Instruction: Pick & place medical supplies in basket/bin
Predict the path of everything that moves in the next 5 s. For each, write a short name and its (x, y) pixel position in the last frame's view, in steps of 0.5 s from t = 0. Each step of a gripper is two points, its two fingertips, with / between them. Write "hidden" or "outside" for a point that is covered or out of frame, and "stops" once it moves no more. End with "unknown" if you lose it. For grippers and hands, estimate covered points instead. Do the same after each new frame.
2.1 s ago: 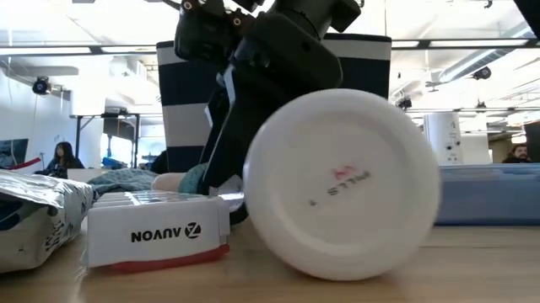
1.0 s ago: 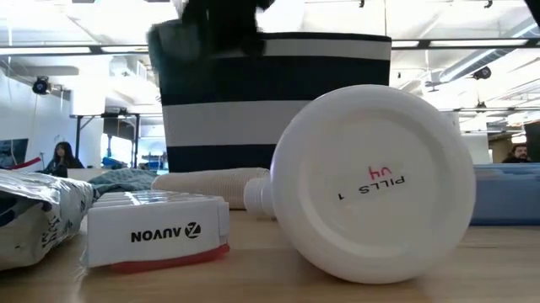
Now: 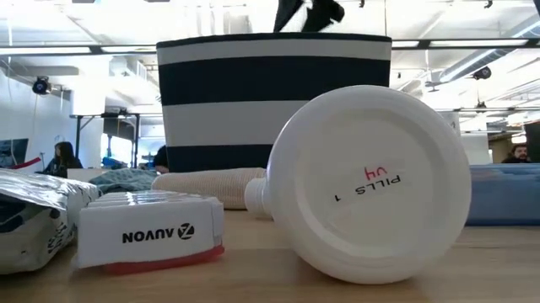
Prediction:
large white pill bottle: (369, 184) (369, 184) (369, 184) (397, 182) (415, 181) (355, 184) (317, 184) (313, 185) (310, 185) (308, 185) (313, 185)
small white bottle: (288, 195) (288, 195) (288, 195) (286, 195) (259, 137) (248, 40) (285, 26) hidden hidden hidden hidden
black robot gripper: (299, 40)/(273, 40) (313, 50)/(325, 40) (265, 102)/(339, 125) (260, 195)/(311, 194) (243, 147)/(271, 146) (243, 38)/(254, 44) (334, 26)/(313, 25) (428, 28)/(411, 16) (503, 29)/(489, 8) outside outside

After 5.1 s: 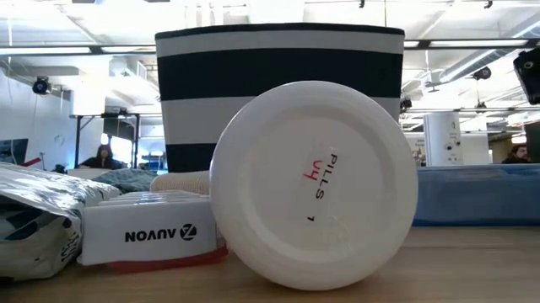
large white pill bottle: (314, 185) (313, 185) (316, 185) (321, 185) (320, 185) (321, 185) (338, 184) (364, 181) (381, 178) stops
blue plastic case: (468, 194) (468, 195) (468, 195) (468, 195) (468, 195) (468, 196) (470, 199) (474, 203) stops
black robot gripper: outside outside outside outside (375, 143)/(424, 164) (391, 166)/(442, 179) (390, 190)/(439, 196) (371, 206)/(413, 206) (359, 206)/(388, 206) (354, 189)/(380, 189) (302, 53)/(319, 57)

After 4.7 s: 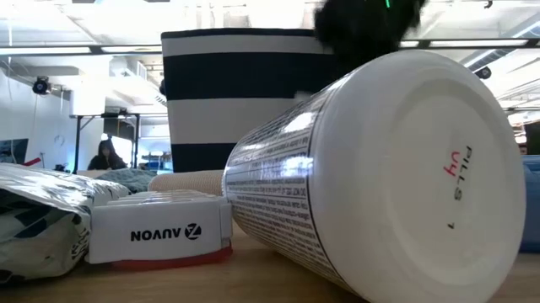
black robot gripper: (325, 122)/(350, 122) (287, 7)/(299, 14) (332, 9)/(349, 20) (377, 11)/(399, 25) (354, 130)/(396, 143) (343, 187)/(389, 193) (337, 202)/(375, 202) (337, 206)/(359, 206) (342, 173)/(359, 173) outside (274, 80)/(291, 84)

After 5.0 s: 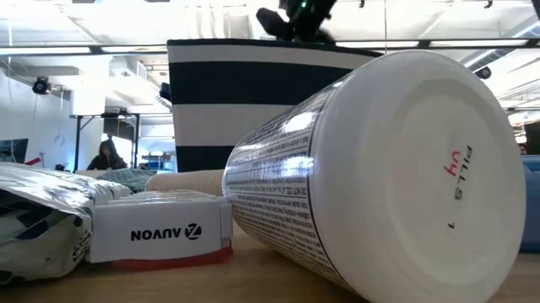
beige bandage roll: (207, 190) (207, 190) (204, 190) (202, 190) (202, 190) (202, 190) (202, 190) (188, 190) (181, 189) stops
black robot gripper: (274, 80)/(291, 84) (281, 105)/(302, 109) outside outside (386, 84)/(406, 87) (310, 165)/(345, 165) (285, 201)/(327, 198) (276, 199)/(308, 195) (271, 201)/(300, 197) (260, 205)/(283, 200) (250, 148)/(268, 141)

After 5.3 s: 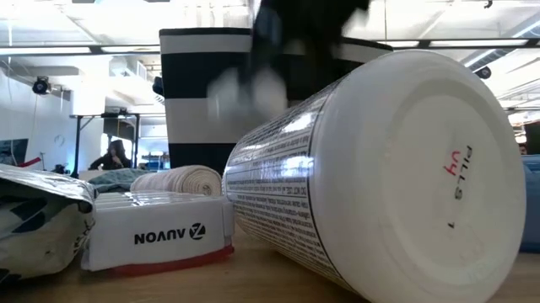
large white pill bottle: (381, 178) (381, 178) (381, 178) (381, 178) (386, 178) (392, 179) (390, 179) (387, 178) (389, 178) (396, 179) (399, 179)
white and red AUVON pill organizer: (159, 232) (159, 232) (160, 232) (161, 232) (163, 232) (165, 232) (165, 232) (165, 232) (167, 232) stops
silver patterned packet: (40, 221) (40, 221) (41, 222) (43, 223) (43, 223) (44, 223) (44, 223) (44, 223) (47, 225) (51, 226) (52, 226)
small white bottle: (247, 95) (283, 13) hidden hidden hidden hidden hidden hidden hidden hidden hidden
black robot gripper: (245, 105)/(260, 97) (299, 7)/(289, 0) outside (304, 97)/(293, 97) (295, 134)/(301, 134) (283, 179)/(312, 179) (281, 208)/(306, 206) outside (287, 7)/(278, 0) outside outside

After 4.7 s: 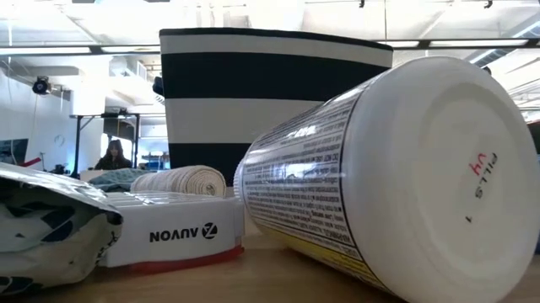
white and red AUVON pill organizer: (171, 232) (172, 232) (173, 232) (173, 232) (175, 231) (178, 231) (179, 231) (184, 230) (192, 229) stops
blue plastic case: (474, 204) (474, 204) (474, 204) hidden hidden hidden (464, 198) stops
black robot gripper: outside outside (295, 62)/(342, 126) (281, 74)/(344, 136) (295, 162)/(350, 182) (319, 242)/(354, 221) outside outside (321, 21)/(337, 0) outside outside

